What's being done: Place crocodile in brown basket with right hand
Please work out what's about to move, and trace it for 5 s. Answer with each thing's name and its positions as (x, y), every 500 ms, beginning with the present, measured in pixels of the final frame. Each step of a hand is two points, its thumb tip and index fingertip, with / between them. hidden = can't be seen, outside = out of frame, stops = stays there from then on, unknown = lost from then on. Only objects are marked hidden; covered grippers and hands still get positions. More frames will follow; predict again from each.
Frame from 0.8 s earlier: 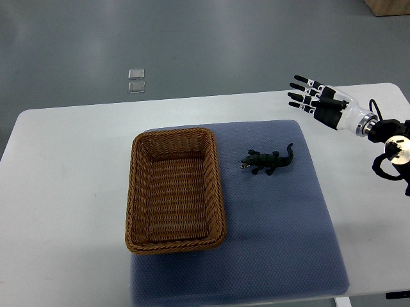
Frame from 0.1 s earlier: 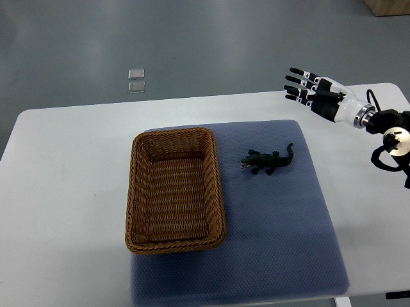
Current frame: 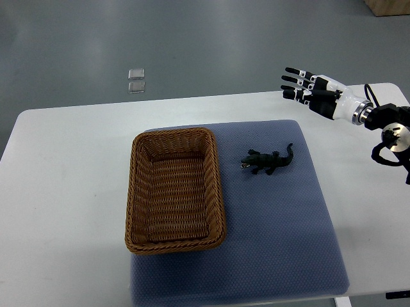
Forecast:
white five-fingered robot hand: (286, 95)/(286, 70) (275, 97)/(267, 59) (263, 141)/(229, 104) (273, 157)/(235, 125) (282, 169)/(242, 143) (287, 171)/(247, 145) (285, 173)/(246, 148) (282, 172)/(246, 151) (279, 171)/(246, 153) (279, 169)/(249, 152) (279, 167)/(249, 151)

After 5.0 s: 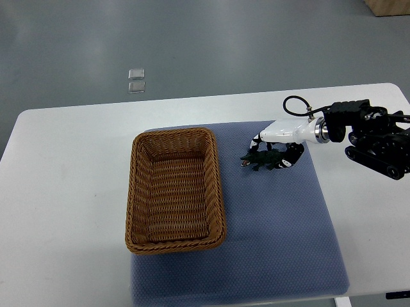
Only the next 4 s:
dark toy crocodile: (267, 157) (266, 156) (264, 152) (264, 144) (253, 128) (206, 137) (178, 160) (177, 179) (176, 191)
white five-fingered robot hand: (279, 167)/(249, 151) (278, 166)/(249, 150) (277, 162)/(250, 145) (276, 155)/(249, 137) (266, 138)/(238, 120) (222, 145)/(189, 129) (202, 147)/(169, 123) (209, 133)/(180, 95) (213, 124)/(186, 77)

